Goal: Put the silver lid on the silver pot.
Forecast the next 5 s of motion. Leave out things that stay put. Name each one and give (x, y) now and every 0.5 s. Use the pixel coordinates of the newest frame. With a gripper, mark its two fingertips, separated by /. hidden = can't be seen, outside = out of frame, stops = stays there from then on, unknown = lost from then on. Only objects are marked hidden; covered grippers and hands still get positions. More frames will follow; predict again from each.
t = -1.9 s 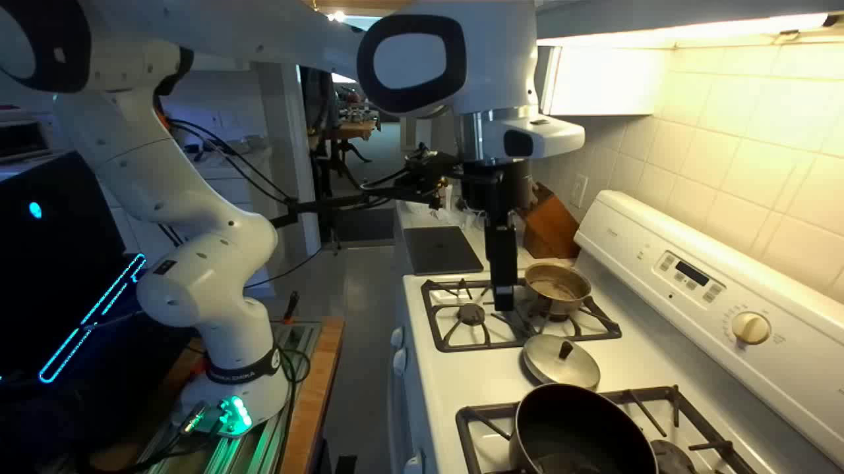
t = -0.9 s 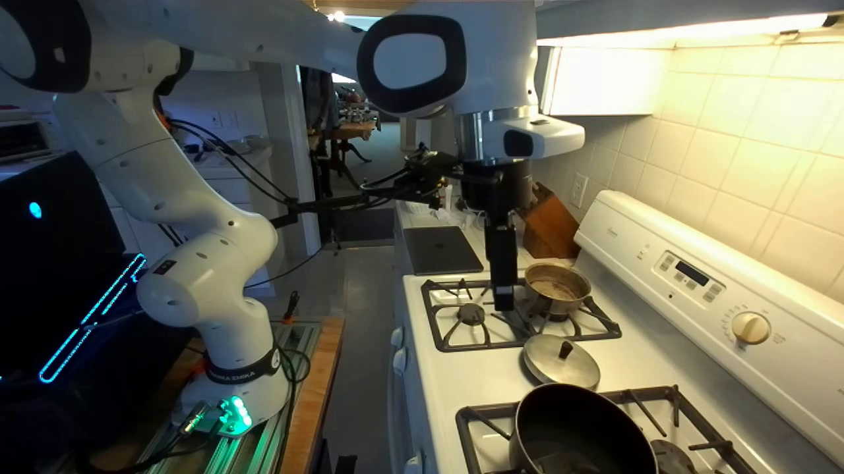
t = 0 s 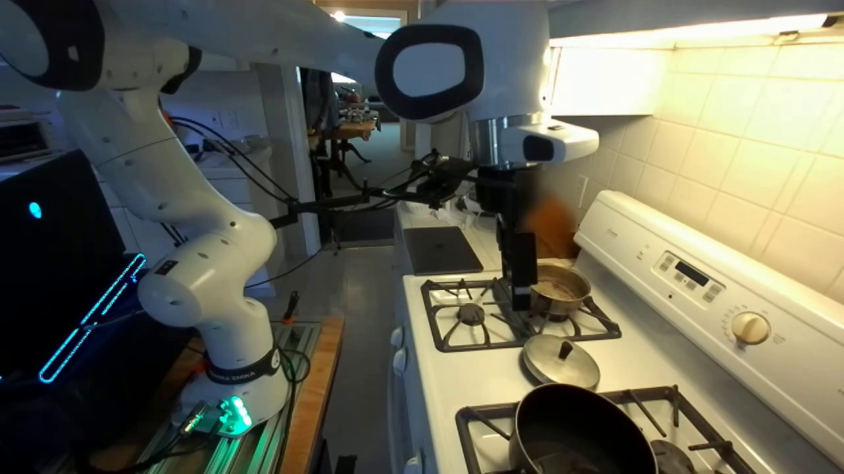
gripper: (522, 310)/(512, 279) (526, 311)/(515, 280) (532, 313)/(518, 282) (573, 317)/(546, 286) (591, 321)/(560, 289) (587, 322)/(566, 290) (588, 321)/(571, 291) (579, 330)/(565, 299) (573, 342)/(561, 310) (574, 347)/(564, 316) (570, 352)/(565, 328)

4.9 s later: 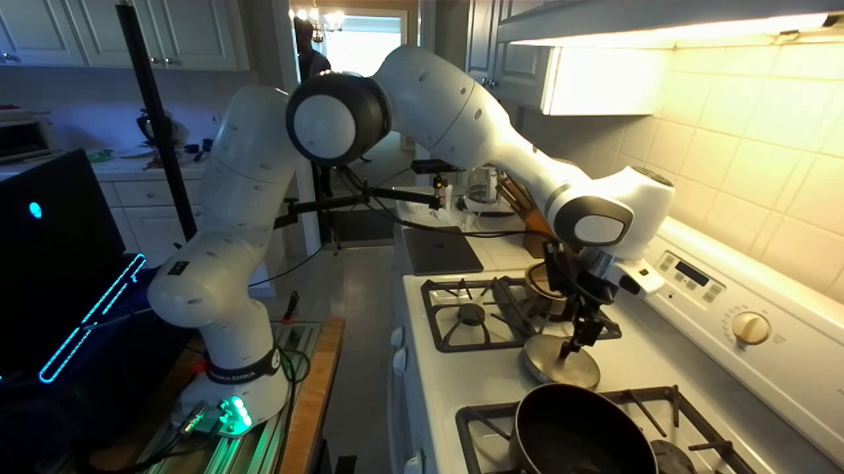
silver lid: (562, 362) (562, 362) (562, 362) (563, 360) (568, 350) (574, 339) (573, 312) (566, 289) (564, 281) stops
gripper: (572, 350)/(566, 322) (566, 356)/(563, 337) (566, 357)/(563, 343) (566, 359)/(562, 346) (568, 354)/(566, 347) (573, 329)/(570, 322) (574, 302)/(569, 295) (568, 273)/(562, 267) (569, 272)/(563, 266) stops

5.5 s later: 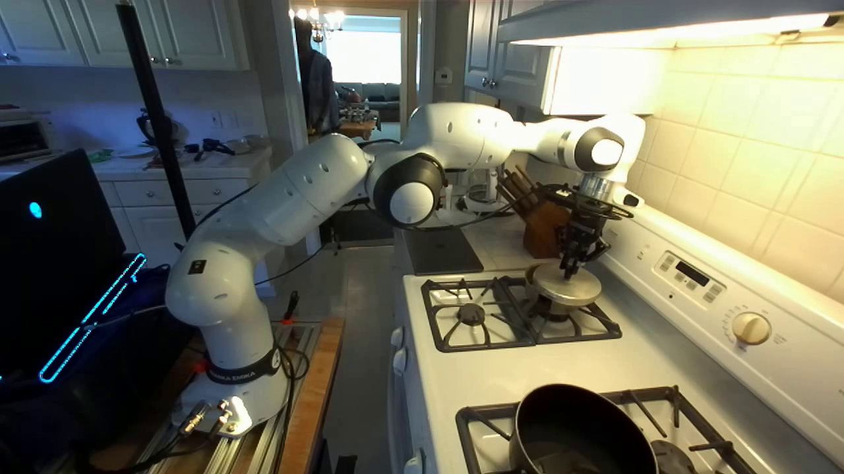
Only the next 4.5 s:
gripper: (572, 274)/(564, 269) (569, 268)/(560, 264) (568, 270)/(560, 266) (568, 267)/(559, 263) (565, 268)/(557, 264) (569, 270)/(555, 264) (574, 267)/(545, 254) (592, 264)/(559, 250) (610, 275)/(577, 258) (612, 298)/(579, 279)

